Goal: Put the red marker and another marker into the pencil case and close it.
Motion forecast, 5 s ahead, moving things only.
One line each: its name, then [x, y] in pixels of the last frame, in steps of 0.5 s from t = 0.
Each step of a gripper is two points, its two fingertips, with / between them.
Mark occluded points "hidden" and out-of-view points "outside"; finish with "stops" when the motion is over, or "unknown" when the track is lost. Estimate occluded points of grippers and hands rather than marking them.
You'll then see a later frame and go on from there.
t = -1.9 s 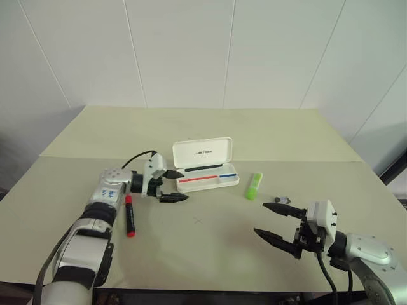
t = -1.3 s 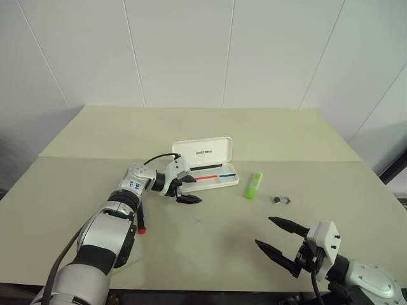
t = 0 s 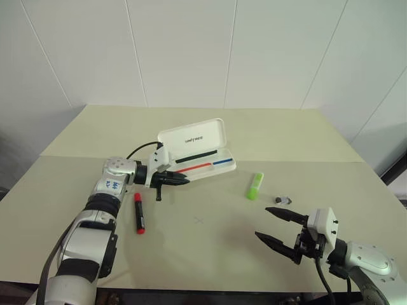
white pencil case: [196, 151] [207, 178] [217, 201] [219, 209] stops
red and black marker: [139, 213] [139, 213] [139, 213] [139, 213] [139, 213] [139, 213] [139, 213] [140, 211] [144, 198] [171, 186] [205, 203]
left gripper: [188, 177]/[190, 182] [193, 205]/[195, 210] [200, 229]/[202, 234] [203, 230]/[201, 254] [193, 204]/[196, 236] [147, 183]/[168, 194] [130, 201]/[152, 198] [134, 199]/[144, 198] [146, 186]/[154, 186] [186, 176]/[189, 183] [223, 199]/[223, 209]
right gripper: [265, 208]/[255, 232] [270, 211]/[260, 235] [275, 213]/[266, 236] [275, 212]/[266, 236] [272, 209]/[265, 233] [268, 205]/[263, 229] [265, 206]/[261, 230] [268, 210]/[264, 233] [271, 210]/[268, 235] [277, 212]/[274, 238] [278, 213]/[274, 239]

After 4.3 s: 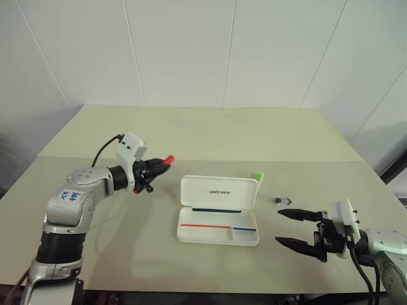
white pencil case: [218, 209] [218, 209] [218, 209] [218, 209] [218, 209] [218, 209] [218, 209] [218, 209] [214, 209] [211, 208] [209, 208]
red and black marker: [154, 175] [196, 203] [218, 203] [221, 207] [222, 214] [221, 215] [219, 213] [219, 213] [216, 212] [213, 212] [211, 212]
green highlighter: [254, 186] [254, 186] [254, 186] [254, 186] [254, 186] [254, 186] [254, 186] [254, 186] [250, 184] [246, 184] [245, 184]
left gripper: [166, 161]/[170, 166] [216, 199]/[216, 209] [234, 200]/[235, 208] [237, 205]/[238, 213] [241, 203]/[242, 224] [237, 194]/[239, 223] [206, 184]/[205, 215] [178, 175]/[180, 203] [171, 175]/[174, 202] [169, 174]/[172, 201] [168, 172]/[172, 200]
right gripper: [277, 212]/[275, 238] [277, 212]/[274, 238] [280, 215]/[274, 240] [281, 217]/[275, 242] [282, 217]/[275, 242] [285, 207]/[276, 230] [285, 189]/[272, 206] [281, 180]/[266, 193] [268, 178]/[254, 189] [258, 174]/[246, 186] [255, 172]/[243, 185]

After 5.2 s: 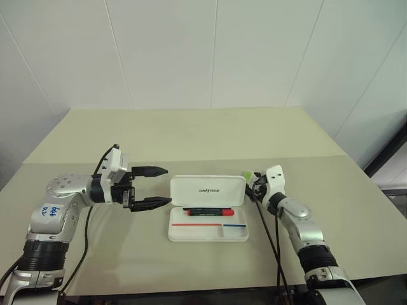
green highlighter: [245, 184] [248, 185] [253, 185] [256, 186] [257, 186] [253, 185] [250, 184] [253, 184] [256, 185] stops
right gripper: [254, 172]/[243, 185] [255, 174]/[245, 185] [259, 177]/[248, 186] [263, 178]/[251, 185] [264, 177]/[252, 183] [260, 177]/[249, 182] [257, 178]/[246, 184] [259, 179]/[249, 184] [261, 178]/[251, 183] [261, 178]/[252, 182] [263, 176]/[254, 180]

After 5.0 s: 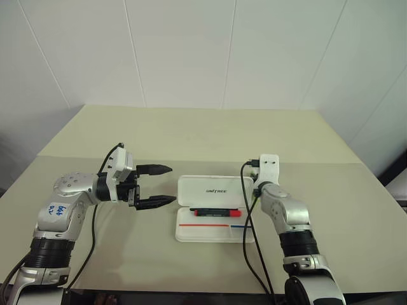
green highlighter: [259, 185] [263, 184] [279, 180] [276, 168] [260, 161] [237, 188] [222, 232] [213, 236] [208, 227] [205, 230] [202, 230]
left gripper: [173, 170]/[177, 198] [173, 170]/[177, 198] [175, 169]/[179, 198] [178, 172]/[180, 201] [180, 178]/[180, 208] [178, 186]/[176, 219] [171, 199]/[167, 235] [166, 204]/[162, 241] [165, 207]/[160, 244] [164, 209]/[159, 245] [160, 208]/[156, 245]
right gripper: [263, 176]/[254, 180] [266, 175]/[258, 179] [280, 168]/[271, 173] [275, 154]/[267, 158] [253, 145]/[248, 150] [225, 171]/[220, 177] [204, 217]/[202, 223] [196, 223]/[194, 230] [193, 216]/[191, 223] [189, 220]/[187, 226] [186, 221]/[184, 228]

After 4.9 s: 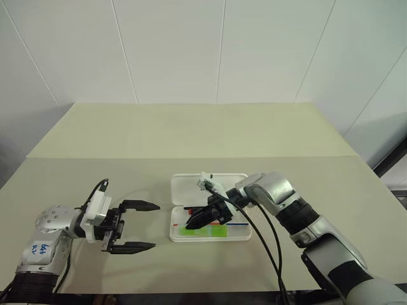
small gray eraser: hidden hidden hidden [284, 199] hidden [280, 198] [279, 196] [279, 197] [277, 194] [266, 192] [246, 217]
left gripper: [160, 208]/[156, 245] [160, 208]/[156, 245] [161, 207]/[157, 244] [166, 201]/[162, 238] [176, 193]/[172, 227] [181, 191]/[177, 223] [177, 198]/[172, 233] [171, 204]/[166, 240] [172, 203]/[167, 239] [176, 197]/[171, 232] [178, 197]/[174, 232]
right gripper: [187, 222]/[185, 228] [184, 220]/[182, 227] [183, 213]/[181, 226] [223, 225]/[219, 245] [268, 205]/[256, 222] [305, 192]/[292, 208] [279, 182]/[275, 199] [276, 187]/[275, 203] [276, 191]/[275, 198] [264, 188]/[263, 195] [245, 214]/[243, 221]

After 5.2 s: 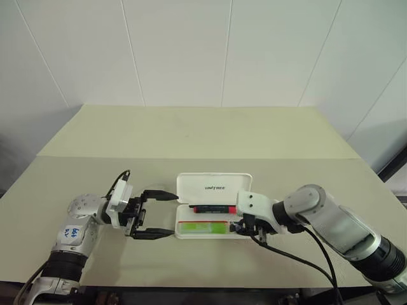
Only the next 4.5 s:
left gripper: [179, 198]/[175, 232] [178, 201]/[174, 236] [178, 201]/[174, 237] [178, 197]/[174, 232] [179, 180]/[180, 209] [176, 172]/[179, 197] [173, 166]/[176, 184] [176, 166]/[176, 172] [184, 173]/[184, 177] [188, 181]/[188, 185]
right gripper: [237, 224]/[235, 231] [239, 222]/[238, 230] [240, 215]/[238, 229] [235, 197]/[230, 220] [247, 174]/[236, 198] [262, 184]/[257, 209] [272, 192]/[272, 218] [275, 187]/[273, 213] [281, 186]/[280, 212] [285, 183]/[285, 209]

